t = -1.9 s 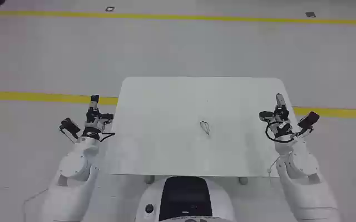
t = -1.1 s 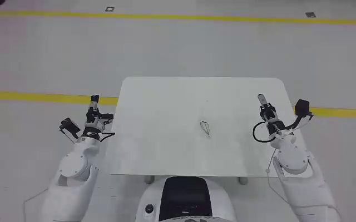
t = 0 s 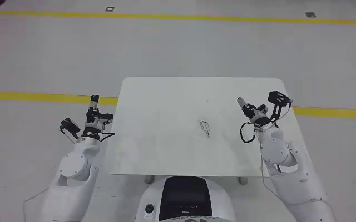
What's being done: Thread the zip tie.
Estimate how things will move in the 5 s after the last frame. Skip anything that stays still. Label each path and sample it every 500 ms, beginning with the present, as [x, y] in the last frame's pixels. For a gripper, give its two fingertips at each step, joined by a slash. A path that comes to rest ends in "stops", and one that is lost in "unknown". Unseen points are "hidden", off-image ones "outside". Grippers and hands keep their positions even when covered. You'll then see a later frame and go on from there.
robot's right gripper: [237, 98]/[259, 108] [231, 101]/[261, 104] [226, 106]/[257, 105] [212, 104]/[244, 98] [209, 112]/[238, 100] [203, 124]/[228, 107] [194, 134]/[213, 113] [192, 136]/[212, 115] [192, 136]/[212, 115] [186, 141]/[208, 124] [183, 134]/[208, 121]

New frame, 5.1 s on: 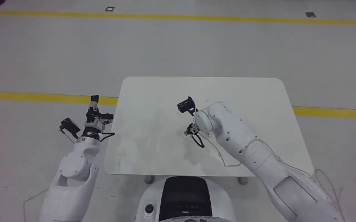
robot's right gripper: [183, 134]/[208, 121] [183, 134]/[208, 121] [187, 132]/[213, 121] [187, 131]/[213, 121] [187, 132]/[213, 122] [191, 128]/[214, 121] [204, 126]/[204, 125] [201, 126]/[201, 126] [198, 128]/[198, 128] [198, 126]/[198, 126] [199, 126]/[202, 125]

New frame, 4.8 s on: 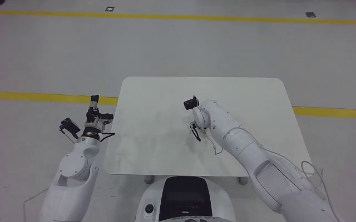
black zip tie: hidden hidden hidden hidden hidden hidden hidden hidden [199, 123] [191, 123] [183, 122]
robot's right gripper: [197, 127]/[203, 124] [200, 125]/[202, 125] [200, 126]/[203, 125] [199, 125]/[203, 123] [199, 124]/[203, 123] [200, 126]/[203, 125] [199, 122]/[200, 122] [202, 119]/[202, 119] [201, 121]/[201, 121] [190, 120]/[190, 120] [182, 121]/[183, 121]

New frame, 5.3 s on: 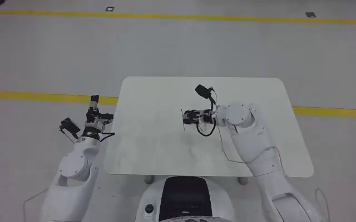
black zip tie: [183, 120] [179, 106] [178, 105] [178, 103] [180, 102] [178, 100] [175, 99] [170, 99] [166, 100] [161, 100] [159, 102]
robot's left gripper: [107, 115]/[94, 96] [107, 115]/[94, 96] [107, 115]/[94, 96] [108, 109]/[108, 97] [101, 100]/[130, 108] [106, 96]/[141, 114] [114, 97]/[143, 118] [126, 97]/[147, 122] [130, 98]/[148, 122] [137, 97]/[151, 123] [140, 92]/[151, 119]
robot's right gripper: [182, 117]/[182, 117] [179, 103]/[179, 103] [179, 102]/[179, 103] [178, 100]/[178, 100] [181, 99]/[181, 99] [180, 98]/[181, 99] [177, 96]/[177, 96] [171, 97]/[171, 97] [167, 98]/[167, 98] [162, 98]/[163, 98] [157, 101]/[157, 102]

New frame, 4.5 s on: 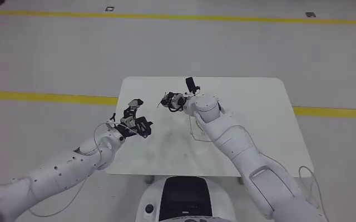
black zip tie: [161, 100] [159, 102] [156, 104] [154, 104] [154, 104] [153, 105] [152, 105] [151, 105] stops
robot's left gripper: [137, 97]/[151, 123] [140, 92]/[151, 119] [140, 92]/[150, 118] [146, 98]/[151, 112] [148, 100]/[151, 110] [149, 103]/[150, 107] [150, 103]/[151, 107] [149, 105]/[149, 105] stops
robot's right gripper: [162, 98]/[163, 98] [157, 101]/[157, 102] [157, 101]/[157, 102] [155, 101]/[156, 101] [155, 101]/[155, 101] [155, 102]/[155, 102] [154, 102]/[154, 102] [155, 101]/[156, 102] [160, 89]/[169, 112] stops

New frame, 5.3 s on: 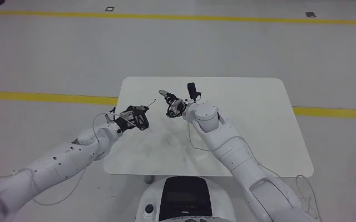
black zip tie: [148, 106] [133, 94] [133, 98] [134, 101] [134, 104] [134, 104] [134, 104] [135, 104] [144, 101] [160, 95] [170, 102]
robot's left gripper: [146, 105]/[146, 106] [131, 95]/[131, 95] [131, 101]/[131, 101] [132, 103]/[132, 104] [132, 105]/[132, 106] [132, 105]/[132, 106] [132, 105]/[132, 106] [132, 105]/[132, 106] [142, 101]/[142, 101] [160, 95]/[160, 95] [171, 103]/[171, 103]
robot's right gripper: [160, 89]/[169, 112] [160, 89]/[169, 112] [160, 89]/[169, 112] [160, 89]/[169, 112] [161, 87]/[170, 109] [169, 97]/[179, 115] [181, 98]/[190, 112] [199, 103]/[199, 118] stops

